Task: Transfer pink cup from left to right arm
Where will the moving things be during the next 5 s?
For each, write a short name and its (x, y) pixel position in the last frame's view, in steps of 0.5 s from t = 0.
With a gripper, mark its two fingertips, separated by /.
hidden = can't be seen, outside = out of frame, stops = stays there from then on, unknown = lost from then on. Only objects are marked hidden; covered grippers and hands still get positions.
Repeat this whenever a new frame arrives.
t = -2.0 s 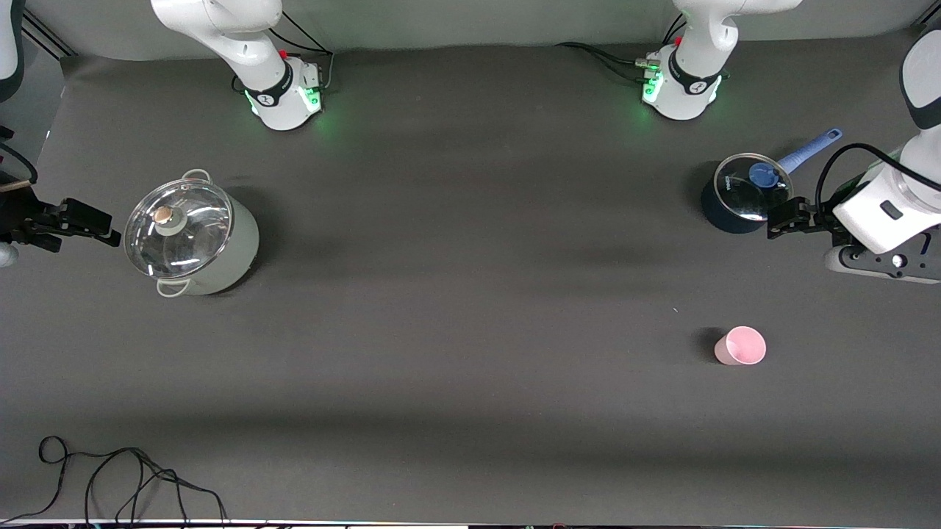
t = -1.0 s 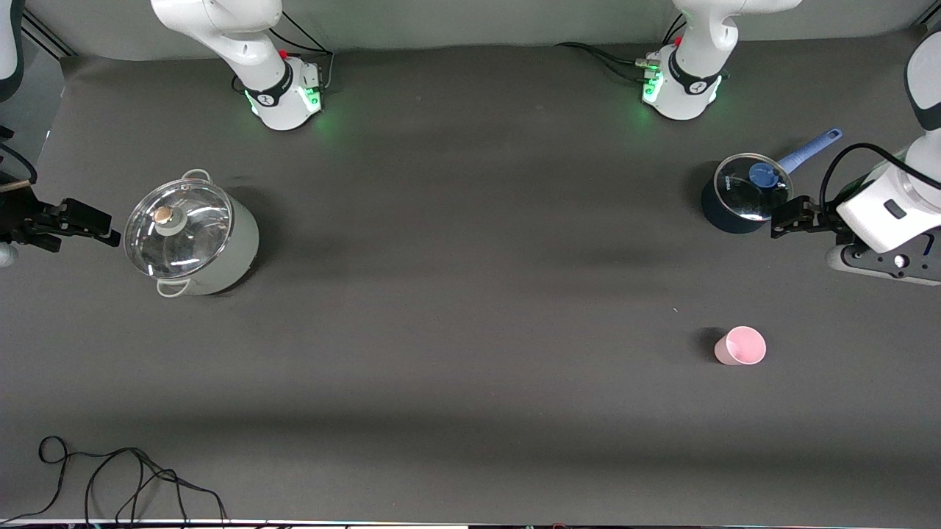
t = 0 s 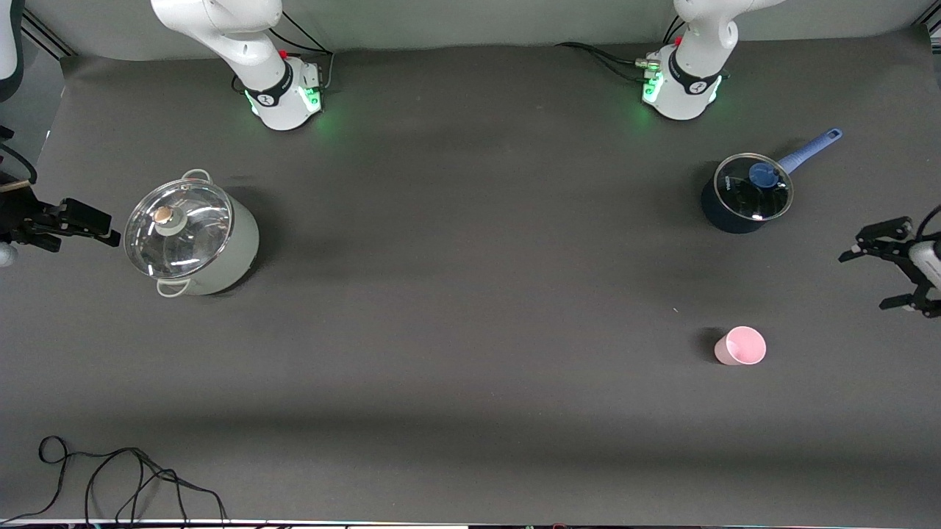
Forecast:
pink cup: (741, 347) (741, 347) (741, 347) (741, 347) (741, 347) (741, 347) (741, 347) (741, 347) (742, 348) (743, 348) (658, 359)
robot's left gripper: (842, 260)/(880, 304) (862, 278)/(888, 323) (807, 301)/(823, 345) (791, 304)/(805, 346) (772, 305)/(785, 346) (763, 308)/(776, 348) (749, 322)/(763, 362) (737, 327)/(751, 367) (722, 334)/(736, 374) (717, 341)/(728, 369) (676, 342)/(683, 372)

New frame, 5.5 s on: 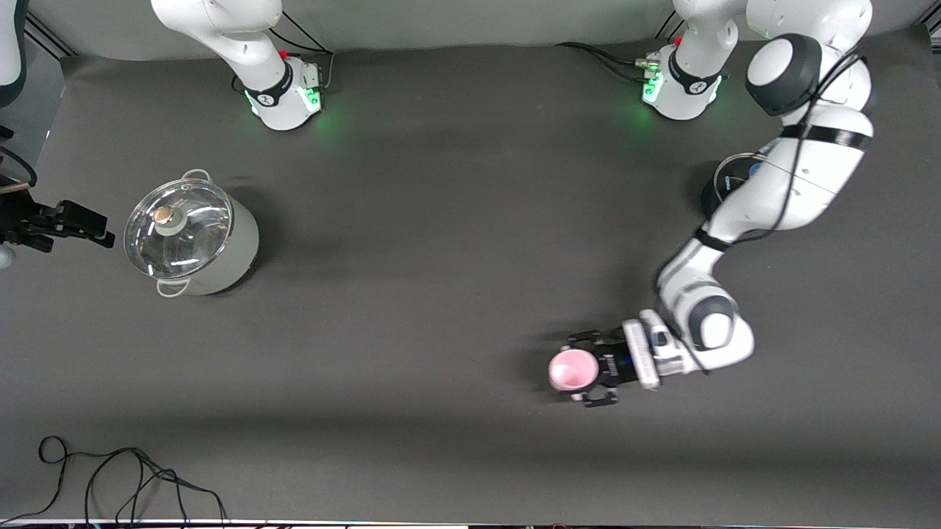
pink cup: (573, 370) (493, 353) (413, 336) (374, 302) (352, 282) stops
robot's left gripper: (549, 363)/(557, 394) (465, 361)/(477, 394) (393, 333)/(408, 368) (352, 300)/(370, 336) (332, 278)/(347, 311) stops
robot's right gripper: (53, 246)/(110, 242) (52, 245)/(109, 243) (93, 236)/(146, 248) (148, 226)/(191, 247) (172, 240)/(216, 263) (221, 230)/(263, 259) (283, 219)/(326, 249) (296, 237)/(337, 267) (315, 252)/(355, 281) (324, 258)/(350, 278) (338, 270)/(339, 271)

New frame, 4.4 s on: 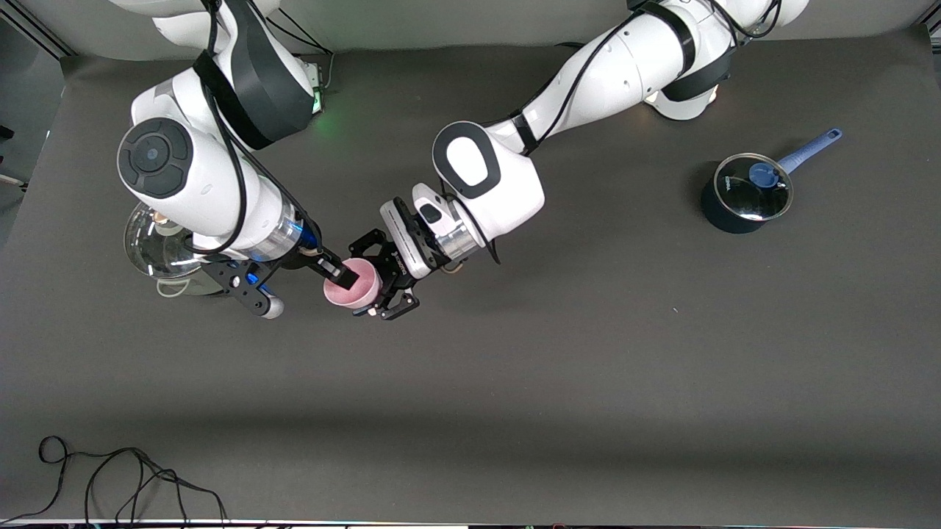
pink cup: (353, 284) (351, 281) (307, 299) (258, 319) (210, 338) (118, 325) (114, 325) (161, 347) (182, 357) stops
robot's left gripper: (337, 283)/(351, 315) (335, 281)/(350, 313) (335, 282)/(350, 314) (340, 280)/(362, 326) (356, 303)/(377, 350) (423, 342)/(433, 396) (512, 315)/(510, 372) (629, 256)/(621, 314) (733, 249)/(730, 309) (744, 248)/(742, 309) (747, 245)/(766, 306)
robot's right gripper: (321, 256)/(352, 280) (338, 270)/(339, 271) (338, 270)/(339, 271) (331, 275)/(332, 276) (208, 324)/(209, 325) (71, 324)/(72, 325) (90, 324)/(91, 324) (142, 355)/(144, 355) (162, 358)/(163, 358) (169, 359)/(170, 359) (158, 361)/(184, 358)

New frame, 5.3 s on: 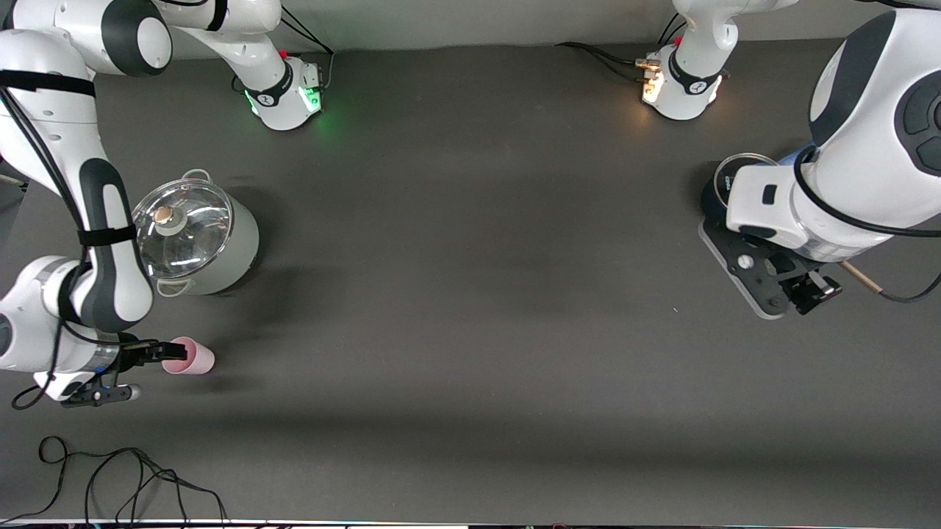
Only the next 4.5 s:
robot's left gripper: (737, 243)/(777, 296) (707, 243)/(768, 271) (721, 245)/(782, 268) (724, 241)/(784, 263) (743, 229)/(804, 246) (746, 225)/(807, 237) (756, 214)/(814, 222) (766, 217)/(826, 229) (767, 240)/(829, 253) (765, 235)/(827, 248)
robot's right gripper: (144, 360)/(183, 356) (84, 325)/(130, 318) (50, 284)/(101, 282) (72, 265)/(123, 264) (67, 254)/(118, 253) (70, 251)/(122, 251) (74, 251)/(127, 250) (64, 250)/(117, 251) (65, 250)/(118, 251) (73, 242)/(126, 239)

